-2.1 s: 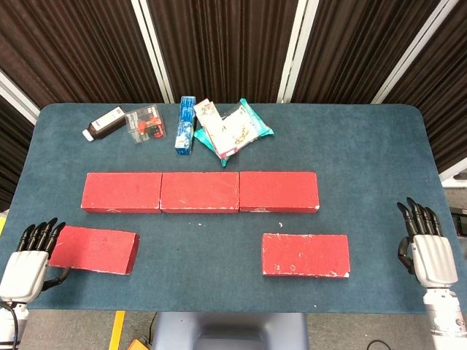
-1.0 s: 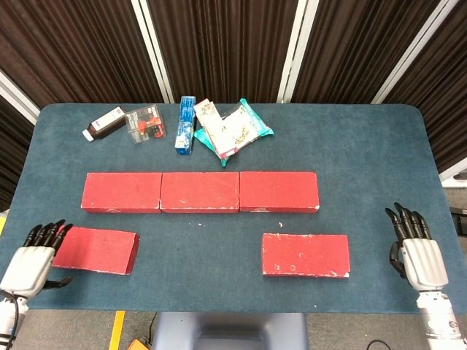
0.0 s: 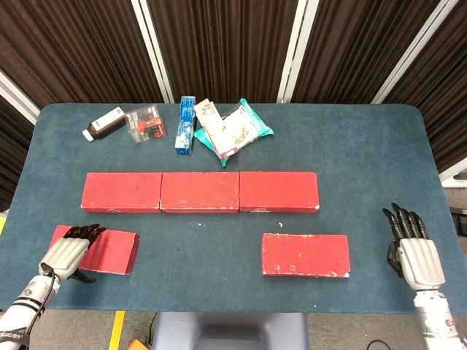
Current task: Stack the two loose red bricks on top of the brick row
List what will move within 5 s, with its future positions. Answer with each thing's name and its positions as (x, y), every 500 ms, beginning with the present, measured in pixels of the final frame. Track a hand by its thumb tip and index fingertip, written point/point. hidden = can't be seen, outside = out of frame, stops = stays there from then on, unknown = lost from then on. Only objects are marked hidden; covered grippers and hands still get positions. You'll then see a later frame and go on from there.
red brick: (93, 250) (93, 250) (93, 250) (93, 250) (93, 250) (92, 249) (86, 245) (74, 241) (111, 222) (162, 205) (168, 193)
left robot hand: (96, 280)/(105, 228) (99, 278)/(109, 229) (97, 277)/(107, 228) (95, 275)/(104, 227) (94, 273)/(103, 226) (92, 271)/(99, 225) (86, 268)/(93, 222) (74, 267)/(80, 217) (110, 247)/(120, 198) (162, 225)/(168, 178) (170, 214)/(172, 168)

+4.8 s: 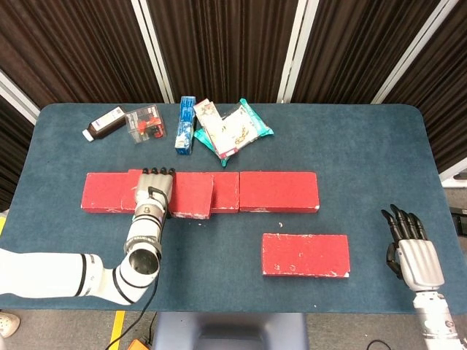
left robot hand: (170, 216)/(173, 169) (169, 211)/(170, 165) (174, 211)/(174, 165) (171, 208)/(170, 164) (173, 211)/(172, 166) (174, 210)/(173, 166) (174, 210)/(173, 166) (178, 208)/(179, 161) (138, 210)/(133, 158) (63, 256)/(49, 206) (39, 272)/(22, 225)
right robot hand: (401, 279)/(382, 211) (398, 278)/(380, 211) (398, 277)/(380, 210) (397, 277)/(380, 210) (398, 277)/(380, 210) (398, 277)/(380, 210) (398, 277)/(380, 210) (399, 278)/(380, 211) (397, 279)/(379, 212) (393, 282)/(374, 215) (373, 286)/(347, 224)

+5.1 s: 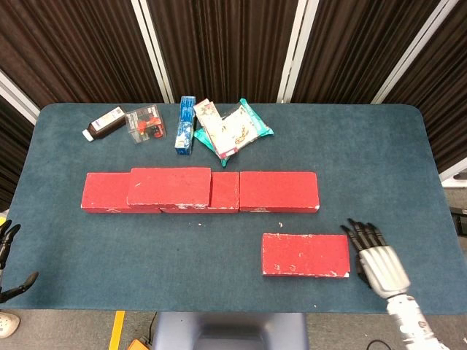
chipped red brick: (306, 255) (306, 255) (306, 255) (306, 255) (305, 254) (305, 254) (305, 254) (305, 253) (304, 252) (298, 247) (275, 214)
right robot hand: (369, 287)/(341, 226) (322, 292)/(298, 244) (316, 278)/(296, 229) (314, 276)/(297, 225) (312, 277)/(295, 227) (313, 278)/(295, 229) (311, 277)/(295, 228) (311, 276)/(294, 229) (310, 276)/(293, 231) (303, 271)/(287, 225) (283, 238)/(264, 190)

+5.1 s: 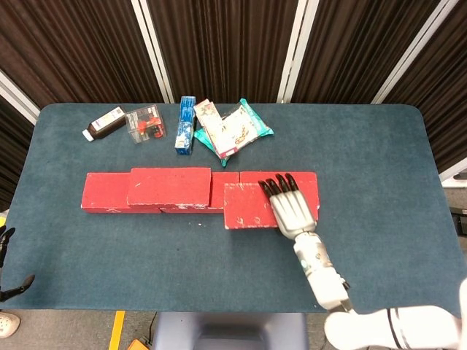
chipped red brick: (270, 206) (274, 185) (259, 187) (254, 187) (251, 187) (249, 187) (248, 187) stops
right robot hand: (278, 230)/(259, 182) (278, 209)/(265, 163) (264, 210)/(250, 166) (258, 209)/(244, 166) (255, 210)/(241, 166) (253, 209)/(240, 166) (251, 209)/(239, 166) (251, 209)/(240, 165) (251, 209)/(239, 165) (249, 209)/(237, 166) (248, 210)/(234, 164)

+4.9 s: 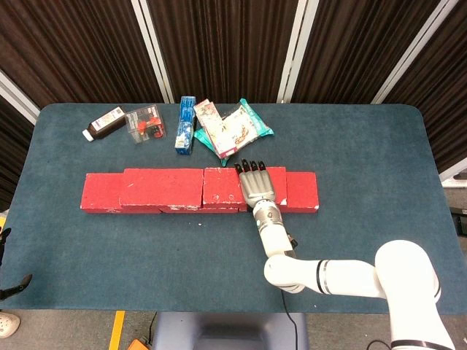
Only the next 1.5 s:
right robot hand: (248, 209)/(236, 165) (246, 213)/(230, 161) (297, 236)/(286, 185) (344, 257)/(344, 208)

